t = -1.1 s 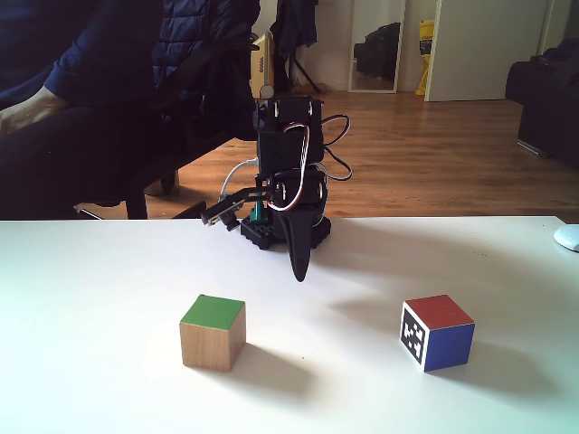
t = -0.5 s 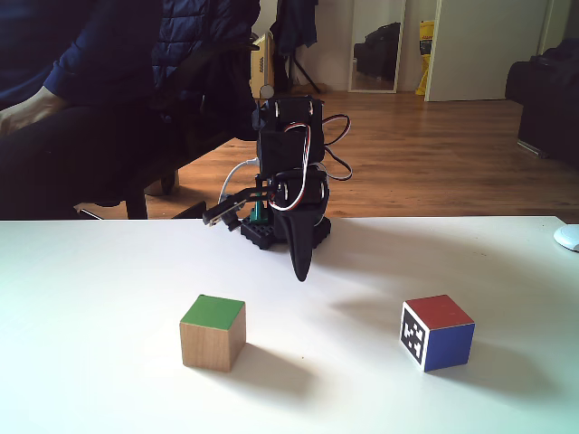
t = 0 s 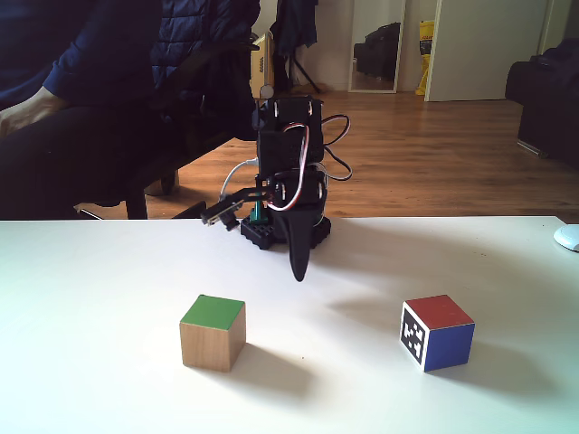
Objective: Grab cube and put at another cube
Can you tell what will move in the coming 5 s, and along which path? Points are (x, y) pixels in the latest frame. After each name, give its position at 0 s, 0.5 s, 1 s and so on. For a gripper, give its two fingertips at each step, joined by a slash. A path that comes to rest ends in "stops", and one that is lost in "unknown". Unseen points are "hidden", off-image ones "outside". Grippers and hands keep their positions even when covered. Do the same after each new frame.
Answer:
wooden cube with green top: (213, 333) (213, 333) (213, 333) (213, 333) (213, 333) (212, 333) (212, 334) (212, 334) (223, 316) (278, 266) (366, 220)
gripper: (301, 281)/(301, 281) (298, 280)/(298, 280) (293, 237)/(288, 233) (269, 236)/(253, 245) (258, 264)/(236, 297) (236, 290)/(205, 335) (230, 312)/(198, 360) (221, 327)/(191, 369) (221, 325)/(203, 352) (286, 249)/(281, 267) (359, 219)/(368, 233)

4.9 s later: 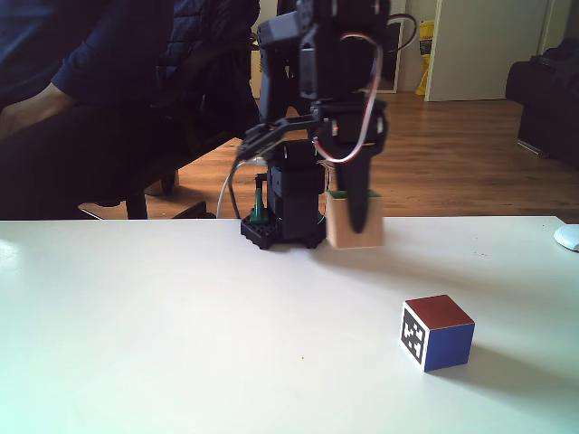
wooden cube with green top: (355, 219) (410, 223) (435, 250) (437, 266) (437, 280) (430, 287) (426, 290) stops
gripper: (348, 220)/(355, 235) (400, 221)/(415, 236) (424, 245)/(440, 265) (437, 262)/(453, 284) (428, 272)/(441, 296) (421, 268)/(439, 304) (416, 246)/(436, 290) (362, 121)/(363, 100) (321, 182)/(321, 182) (312, 227)/(312, 227) (298, 277)/(298, 277)

